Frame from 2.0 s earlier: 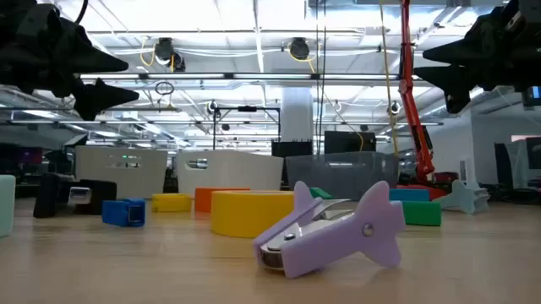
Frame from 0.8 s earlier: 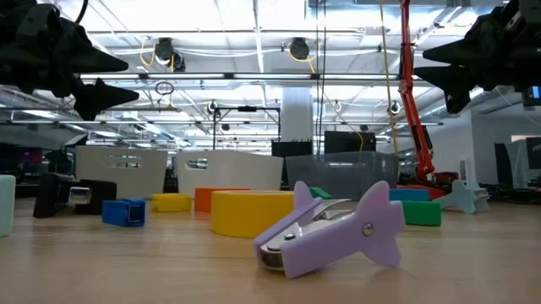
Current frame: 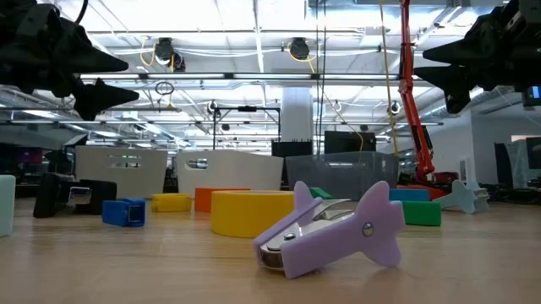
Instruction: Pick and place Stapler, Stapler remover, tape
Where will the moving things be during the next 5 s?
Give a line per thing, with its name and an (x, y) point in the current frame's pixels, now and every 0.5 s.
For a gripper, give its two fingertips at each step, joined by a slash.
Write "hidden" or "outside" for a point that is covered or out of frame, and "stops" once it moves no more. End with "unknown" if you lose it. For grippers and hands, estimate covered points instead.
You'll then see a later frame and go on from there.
robot's left gripper: (138, 95)/(126, 67) (138, 95)/(126, 67) (138, 95)/(126, 67) (142, 71)/(138, 34) (126, 91)/(150, 66) (129, 93)/(165, 62) (49, 121)/(109, 114) (17, 140)/(90, 141) (45, 144)/(110, 141) (59, 144)/(120, 139) (50, 144)/(111, 141)
robot's right gripper: (422, 55)/(414, 70) (421, 55)/(414, 70) (421, 55)/(414, 70) (421, 55)/(414, 70) (421, 55)/(414, 70) (421, 55)/(414, 70) (420, 57)/(413, 71) (414, 63)/(410, 77) stops

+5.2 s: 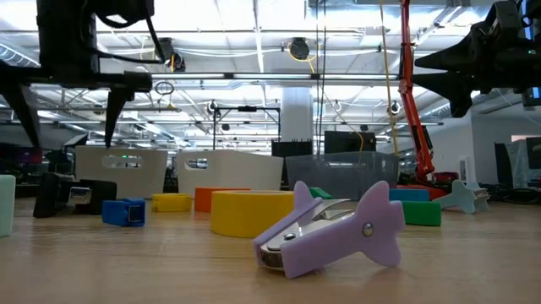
black stapler: (74, 196) (74, 196) (74, 196) (74, 196) (62, 195) (51, 195) (73, 166) (157, 102) (239, 48) (266, 25) (274, 10)
robot's left gripper: (31, 150)/(100, 151) (35, 170)/(110, 166) (44, 177)/(115, 174) (45, 197)/(113, 195) (47, 201)/(94, 201) (51, 206)/(86, 207) (72, 191)/(105, 189) (178, 119)/(197, 103) (247, 73)/(255, 52) (266, 47)/(273, 25) (272, 29)/(278, 6)
robot's right gripper: (414, 63)/(410, 77) (414, 63)/(410, 77) (414, 63)/(410, 77) (414, 64)/(410, 78) (414, 64)/(410, 78) (414, 64)/(410, 78) (414, 63)/(410, 78) (415, 46)/(410, 65) (395, 32)/(387, 54) (349, 3)/(341, 47) outside/(310, 42)

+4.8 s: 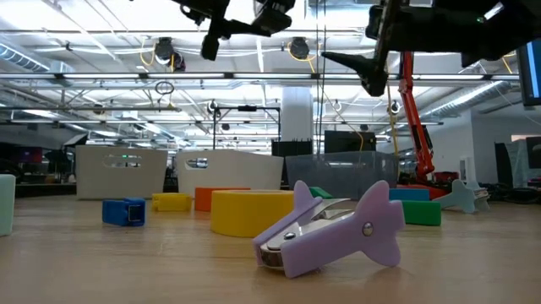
black stapler: (274, 11) (273, 8) (271, 8) (269, 13) (265, 34) (262, 44) (260, 53) (259, 57) (256, 62) stops
robot's left gripper: (271, 30)/(277, 7) (273, 27)/(280, 4) (274, 27)/(281, 3) (272, 28)/(279, 5) (260, 47)/(269, 27) (254, 57)/(265, 39) (255, 56)/(264, 37) (252, 58)/(262, 41) (250, 61)/(261, 44) (250, 63)/(266, 36) (247, 65)/(264, 40)
robot's right gripper: outside/(322, 52) outside/(295, 45) outside/(271, 35) outside/(268, 33) (265, 9)/(270, 58) (256, 23)/(271, 63) (259, 34)/(274, 67) (259, 45)/(268, 66) (260, 48)/(268, 65) stops

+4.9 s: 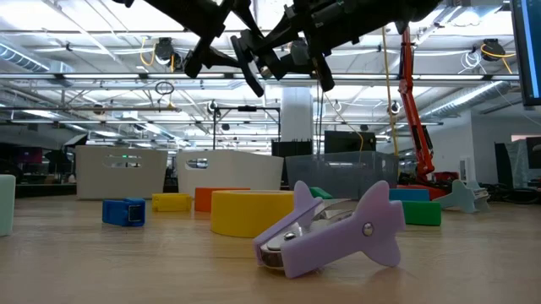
black stapler: (254, 61) (257, 67) (256, 65) (297, 71) (328, 111) (337, 140) (345, 163) (349, 173) (349, 176) stops
robot's left gripper: (248, 65)/(264, 39) (241, 72)/(259, 48) (237, 79)/(254, 59) (231, 60)/(246, 37) (229, 64)/(247, 38) (217, 66)/(238, 41) (210, 66)/(231, 43) stops
robot's right gripper: (261, 49)/(267, 63) (263, 53)/(270, 67) (263, 53)/(270, 67) (304, 67)/(312, 74) (329, 106)/(336, 109) (338, 145)/(344, 145) (346, 158)/(353, 158) (347, 162)/(353, 162) (351, 166)/(357, 165) stops

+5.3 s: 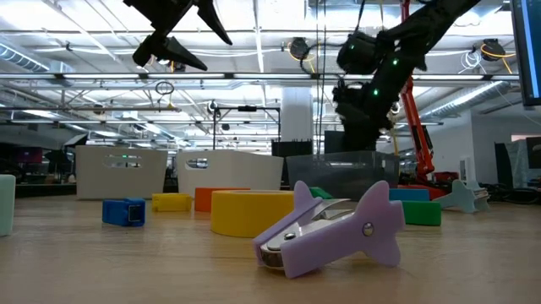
mint green stapler: (3, 205) (3, 205) (3, 205) (3, 205) (3, 205) (3, 205) (5, 205) (6, 204) (12, 200) (42, 150) (126, 86)
robot's left gripper: (208, 68)/(231, 44) (203, 58)/(224, 30) (173, 28)/outside (60, 53)/outside outside outside outside outside outside outside (175, 91)/(177, 88)
robot's right gripper: (343, 149)/(351, 150) (347, 76)/(351, 82) (377, 74)/(377, 74) (381, 61)/(381, 61) (384, 59)/(384, 59) (385, 57)/(385, 58) (385, 58)/(385, 58) (385, 58)/(385, 58) (385, 59)/(385, 59) (385, 55)/(385, 55) (389, 11)/(387, 16)

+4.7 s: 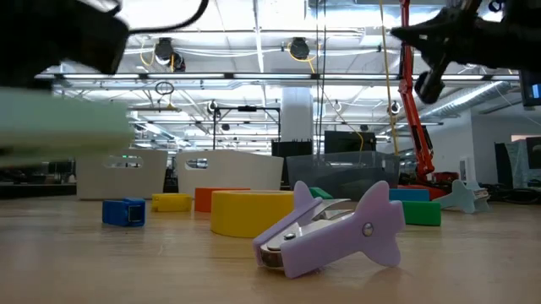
mint green stapler: (56, 125) (174, 60) (251, 17) (266, 14) (267, 13) (269, 13) (272, 15) (276, 18) (279, 20) (280, 22) (281, 25)
robot's left gripper: (15, 158)/(14, 154) (221, 67)/(224, 64) (243, 28)/(245, 26) (261, 26)/(263, 24) (261, 23)/(264, 20) (267, 27)/(270, 24) (274, 28)/(277, 25) (274, 28)/(277, 26) (275, 32)/(280, 26) stops
robot's right gripper: (390, 30)/(390, 30) outside/(366, 11) outside/(321, 16) outside/(295, 17) (288, 5)/(295, 23) (286, 1)/(294, 22) (285, 13)/(295, 32) (287, 19)/(293, 30) (289, 21)/(293, 31) (289, 25)/(294, 34) (290, 27)/(296, 36)

